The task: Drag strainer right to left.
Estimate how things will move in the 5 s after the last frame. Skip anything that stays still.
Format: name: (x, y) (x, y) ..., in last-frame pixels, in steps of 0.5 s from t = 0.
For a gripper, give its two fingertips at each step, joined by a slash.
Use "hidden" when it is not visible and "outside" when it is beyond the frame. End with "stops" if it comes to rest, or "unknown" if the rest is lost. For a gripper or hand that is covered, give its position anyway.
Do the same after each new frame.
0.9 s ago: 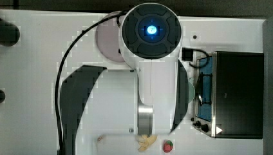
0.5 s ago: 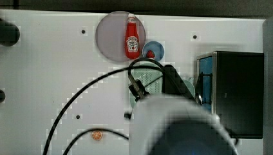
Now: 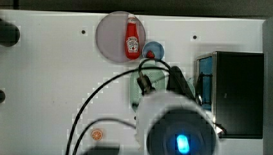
green oval strainer: (148, 89) (148, 89) (148, 89) (148, 89) (139, 89) (125, 90) (109, 88) (92, 91) (75, 93) (63, 93) (55, 93)
gripper: (159, 114)/(145, 85) (146, 107)/(142, 87) (140, 104)/(137, 86) (137, 104)/(135, 87) (126, 103)/(125, 86) (113, 103)/(111, 86) (97, 99)/(96, 82) (82, 104)/(81, 87) (66, 104)/(66, 87) (52, 103)/(53, 86) (44, 101)/(45, 84)

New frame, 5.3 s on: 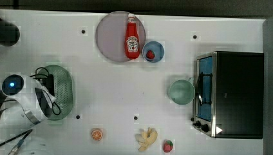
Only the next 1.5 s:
gripper: (50, 105)/(50, 88) (65, 98)/(56, 78) (171, 79)/(153, 48) (230, 109)/(218, 78)

